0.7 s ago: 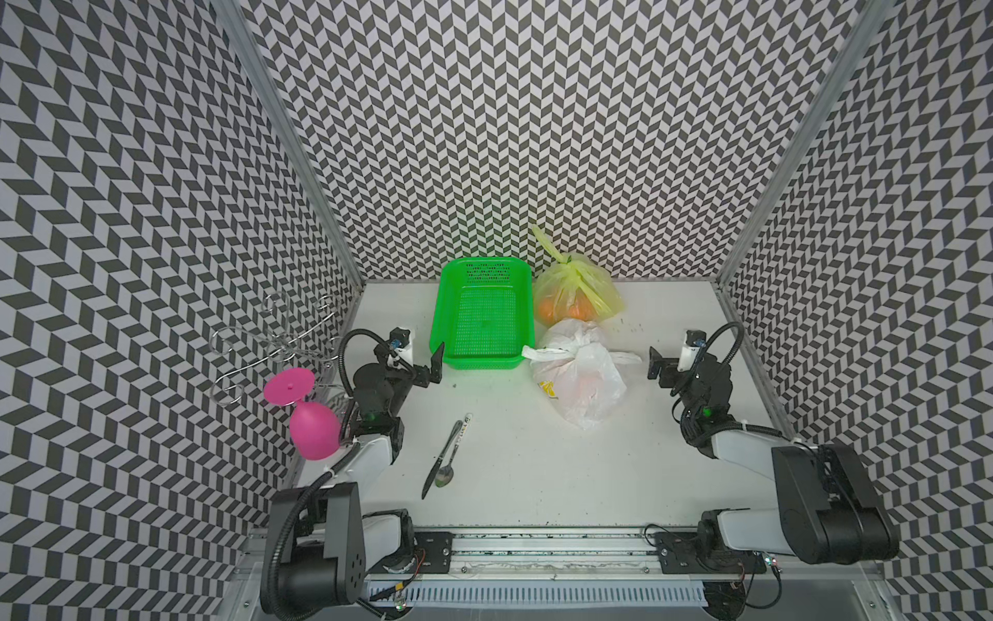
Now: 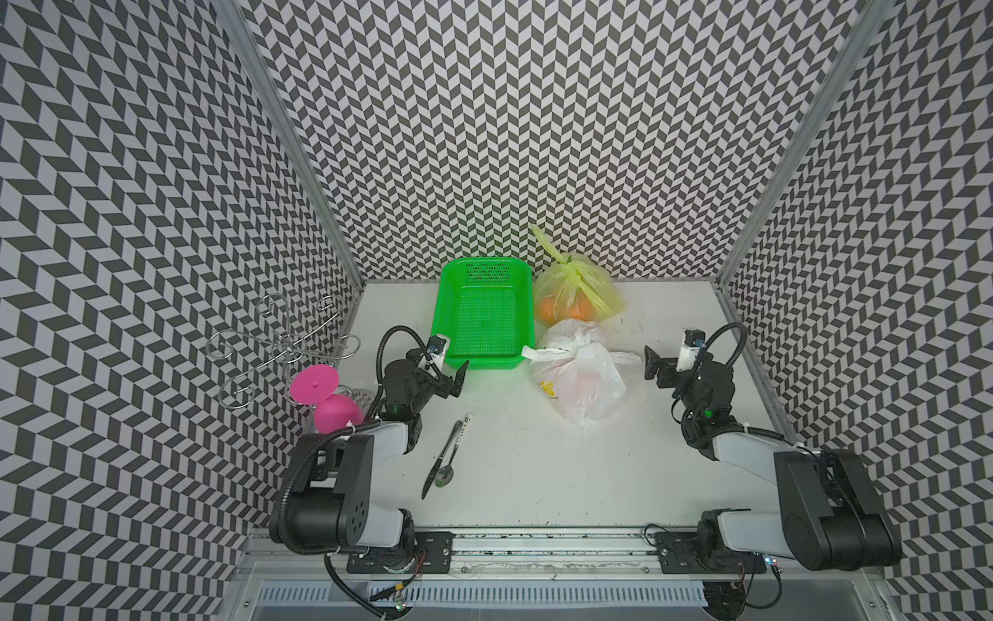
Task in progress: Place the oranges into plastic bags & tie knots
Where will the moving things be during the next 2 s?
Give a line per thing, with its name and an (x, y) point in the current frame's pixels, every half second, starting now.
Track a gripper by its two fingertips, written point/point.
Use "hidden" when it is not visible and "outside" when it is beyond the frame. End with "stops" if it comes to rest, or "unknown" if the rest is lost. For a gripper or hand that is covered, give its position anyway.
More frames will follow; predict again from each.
robot's left gripper: (432, 348)/(466, 363) (410, 357)/(447, 361) stops

